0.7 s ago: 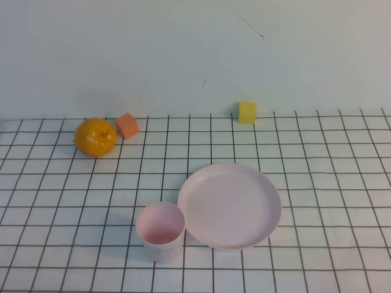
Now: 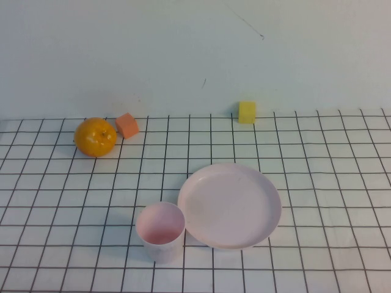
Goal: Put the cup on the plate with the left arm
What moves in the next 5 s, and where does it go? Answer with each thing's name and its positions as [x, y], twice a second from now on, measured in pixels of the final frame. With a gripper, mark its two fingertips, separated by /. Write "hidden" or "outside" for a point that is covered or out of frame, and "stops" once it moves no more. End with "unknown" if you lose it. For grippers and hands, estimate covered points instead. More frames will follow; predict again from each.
robot's left gripper: outside outside outside outside outside outside [35, 231]/[36, 231] [72, 160]/[100, 157] [102, 166]/[125, 163] [133, 203]/[156, 206] [143, 230]/[148, 230]

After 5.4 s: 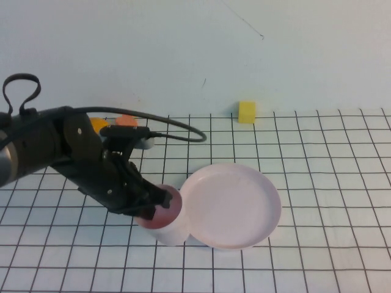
pink cup: [162, 215] [185, 206] [207, 198] [221, 193] [223, 193] stops
robot's left gripper: [151, 215]/[152, 215] [201, 170]/[202, 170] [213, 183]/[214, 184] [210, 184]/[219, 187] [195, 119]/[197, 121] outside outside [59, 217]/[59, 217] [19, 262]/[19, 262] outside outside

